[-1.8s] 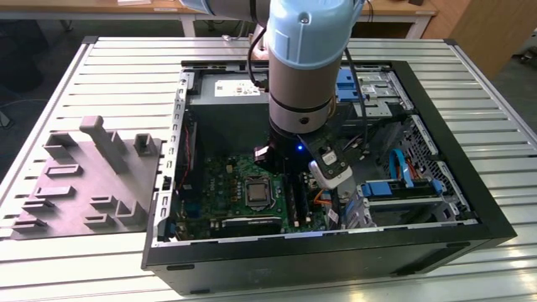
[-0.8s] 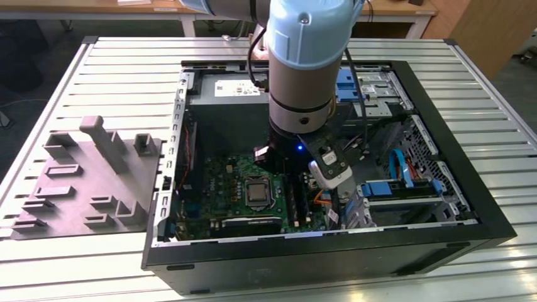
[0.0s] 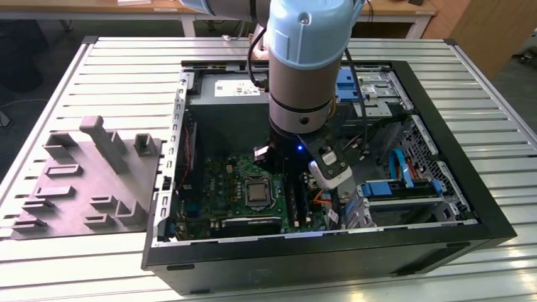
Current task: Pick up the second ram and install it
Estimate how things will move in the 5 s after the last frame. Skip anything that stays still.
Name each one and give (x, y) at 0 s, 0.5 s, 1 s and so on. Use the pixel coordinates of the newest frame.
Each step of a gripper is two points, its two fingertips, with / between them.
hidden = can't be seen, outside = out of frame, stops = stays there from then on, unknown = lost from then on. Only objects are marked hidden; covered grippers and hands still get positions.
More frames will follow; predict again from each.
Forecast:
gripper: (293, 180)/(288, 180) (294, 176)/(289, 176) (294, 174)/(289, 175) (294, 174)/(289, 174) (294, 174)/(290, 174) (292, 174)/(292, 174) (292, 174)/(292, 174) (292, 174)/(292, 174) (292, 173)/(292, 173) (292, 172)/(292, 172) (291, 168)/(291, 168)

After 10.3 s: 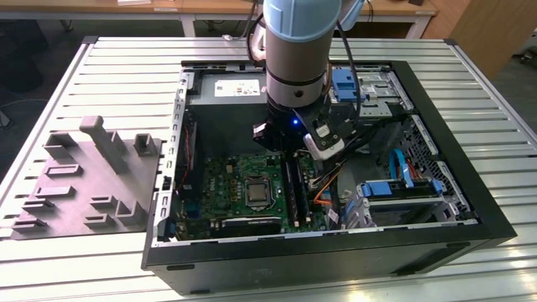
gripper: (288, 159)/(288, 159) (288, 158)/(288, 158) (289, 154)/(289, 154) (289, 154)/(289, 154) (289, 156)/(289, 156) (289, 159)/(289, 159) (290, 162)/(290, 162) (290, 165)/(290, 165) (291, 167)/(291, 167) (291, 171)/(291, 171) (292, 174)/(292, 174)

